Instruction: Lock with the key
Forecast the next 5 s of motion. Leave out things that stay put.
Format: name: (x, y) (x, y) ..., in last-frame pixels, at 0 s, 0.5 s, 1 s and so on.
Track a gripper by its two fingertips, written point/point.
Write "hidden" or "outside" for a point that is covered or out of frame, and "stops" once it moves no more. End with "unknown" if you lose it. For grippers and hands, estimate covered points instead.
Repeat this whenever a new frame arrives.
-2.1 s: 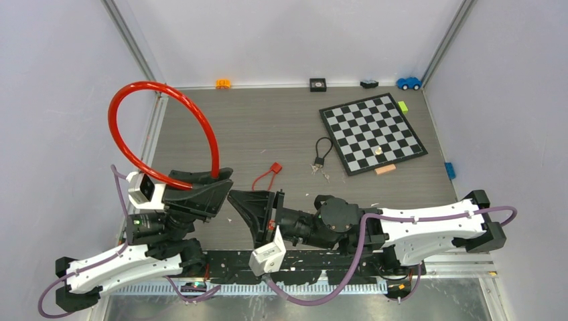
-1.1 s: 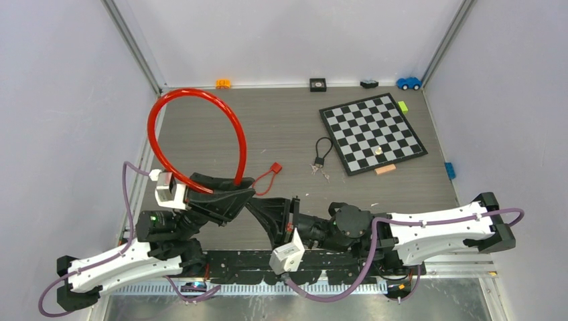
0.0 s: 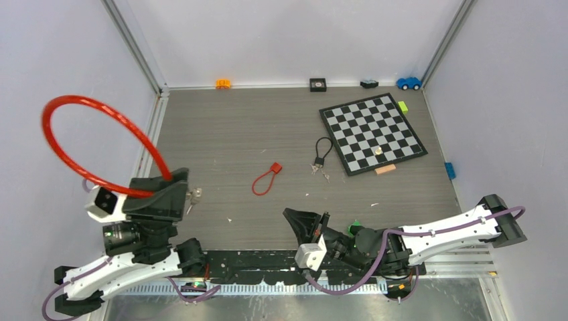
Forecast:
large red cable lock: (110, 147) (122, 149) (132, 154) (132, 157) (133, 158) (134, 158) (134, 158) (135, 157) (145, 156) (171, 152) (198, 151)
silver keys on ring: (193, 199) (208, 201) (221, 208) (220, 210) (219, 211) (219, 211) (218, 211) (216, 210) (216, 209) hidden hidden
robot's left gripper: (189, 169)/(187, 178) (194, 168)/(193, 178) (215, 186)/(213, 198) (215, 189)/(213, 201) (216, 190)/(214, 202) (216, 189)/(214, 202) (217, 189)/(215, 201) (217, 189)/(215, 201) (217, 188)/(216, 200) (225, 185)/(223, 196) (255, 188)/(254, 198)
robot's right gripper: (284, 210)/(284, 210) (262, 210)/(264, 203) (245, 228)/(244, 209) (221, 229)/(221, 212) (215, 212)/(215, 203) (214, 210)/(215, 203) (214, 211)/(215, 204) (214, 216)/(216, 202) (215, 209)/(216, 208) (222, 207)/(222, 207) (251, 209)/(251, 209)

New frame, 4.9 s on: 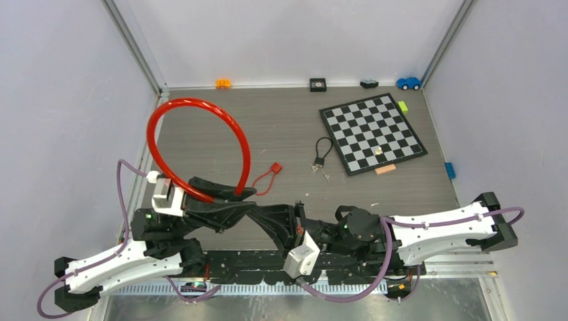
large red cable lock: (199, 152) (196, 147) (198, 144) (208, 140) (213, 135) (186, 138) (134, 141) (183, 154) (214, 159) (212, 158) (221, 162)
silver keys on ring: hidden hidden hidden hidden (263, 196) (249, 198) (227, 196) hidden (256, 207) stops
robot's left gripper: (251, 188)/(251, 198) (245, 174)/(246, 183) (251, 177)/(252, 186) (253, 169)/(255, 176) (260, 168)/(262, 175) (259, 166)/(260, 172) (183, 161)/(182, 172) (253, 183)/(255, 194) (260, 186)/(261, 197) stops
robot's right gripper: (248, 208)/(248, 208) (244, 193)/(244, 193) (252, 198)/(252, 198) (255, 188)/(255, 188) (264, 192)/(264, 192) (273, 184)/(273, 184) (293, 171)/(295, 168) (273, 166)/(283, 150) (257, 187)/(263, 169) (249, 190)/(255, 170) (250, 179)/(251, 177)

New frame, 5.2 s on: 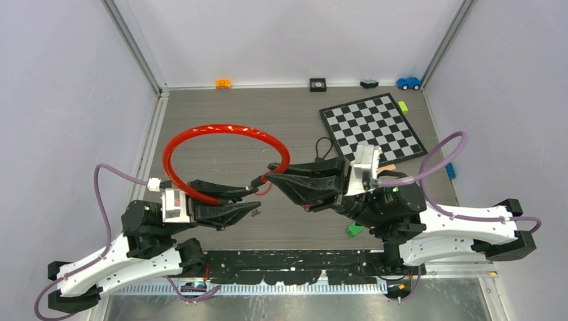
large red cable lock: (226, 165) (225, 168) (209, 179) (202, 183) (205, 204) (215, 230) (219, 244) (218, 252) (214, 253) (208, 246) (203, 239)
silver keys on ring: (256, 213) (254, 213) (243, 208) (246, 209) (245, 210) hidden hidden hidden hidden hidden hidden
robot's left gripper: (259, 189)/(261, 200) (259, 189)/(261, 199) (254, 196)/(256, 207) (253, 198)/(255, 209) (254, 202)/(258, 212) (252, 198)/(256, 207) (245, 192)/(250, 200) (242, 189)/(248, 197) stops
robot's right gripper: (266, 170)/(268, 166) (263, 173)/(265, 168) (246, 186)/(247, 182) (240, 188)/(241, 183) (243, 197)/(244, 193) (247, 199)/(247, 194) (246, 205)/(248, 200) (244, 212)/(246, 207) (240, 214)/(243, 209) (235, 216)/(238, 211) (228, 200)/(231, 195)

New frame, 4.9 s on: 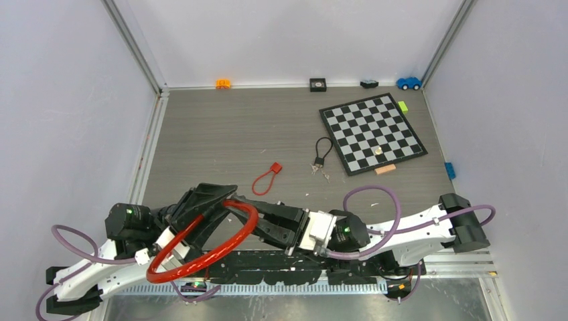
large red cable lock: (203, 240) (205, 230) (206, 203) (166, 150) (152, 135) (151, 134) (146, 135) (143, 136) stops
silver keys on ring: hidden hidden hidden (221, 174) (222, 183) (224, 195) (223, 203) stops
robot's left gripper: (240, 190)/(246, 198) (240, 187)/(246, 195) (239, 175)/(245, 185) (221, 151)/(227, 159) (196, 152)/(200, 160) (229, 172)/(230, 183) (224, 175)/(223, 187) stops
robot's right gripper: (228, 201)/(231, 196) (227, 195)/(229, 191) (228, 190)/(233, 182) (225, 218)/(236, 193) (257, 165)/(269, 150) (243, 187)/(245, 173) (245, 180)/(246, 165) (230, 180)/(229, 170) (223, 195)/(220, 187) (217, 202)/(214, 196) (214, 196)/(214, 196)

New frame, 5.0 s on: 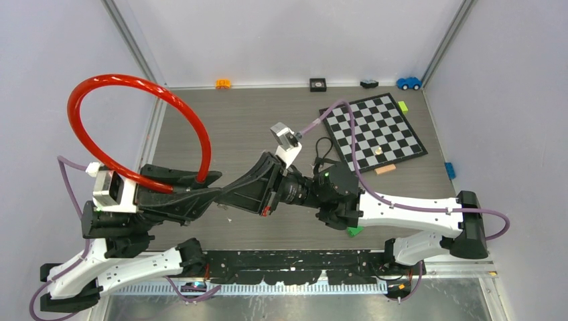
large red cable lock: (140, 135) (138, 141) (136, 146) (177, 150) (230, 153) (201, 147) (151, 135) (220, 125) (270, 141) (278, 155) (281, 164)
silver keys on ring: (221, 205) hidden hidden hidden hidden hidden (256, 193) (299, 204) (307, 199) stops
robot's left gripper: (222, 173)/(222, 185) (221, 172)/(221, 184) (220, 177)/(219, 189) (237, 182)/(237, 193) (256, 186)/(257, 196) (232, 176)/(232, 186) (218, 164)/(219, 174) (241, 157)/(246, 161) (264, 172)/(270, 175) (273, 184)/(278, 184) (269, 178)/(281, 175)
robot's right gripper: (214, 196)/(214, 196) (213, 198)/(213, 198) (211, 204)/(211, 203) (225, 209)/(225, 209) (240, 211)/(241, 211) (244, 228)/(244, 228) (259, 196)/(259, 196) (293, 187)/(302, 186) (305, 182)/(325, 181) (322, 190)/(339, 190) (322, 191)/(339, 192)

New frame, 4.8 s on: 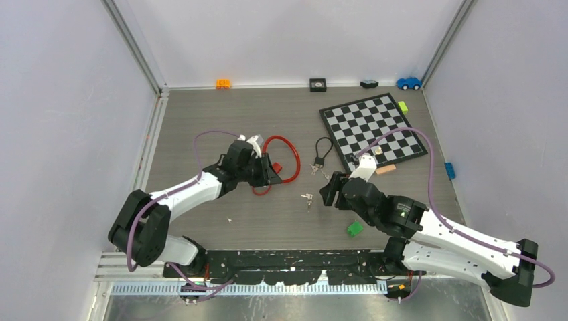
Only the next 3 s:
large red cable lock: (280, 161) (281, 166) (282, 170) stops
robot's left gripper: (274, 181)/(280, 179) (265, 179)/(281, 175) (246, 179)/(269, 174) (218, 182)/(245, 176) (200, 186)/(229, 183) (195, 187)/(224, 185) unknown
robot's right gripper: (322, 191)/(339, 191) (321, 192)/(339, 192) (321, 194)/(341, 195) (312, 195)/(338, 195) (317, 170)/(339, 178) (376, 162)/(396, 175) unknown

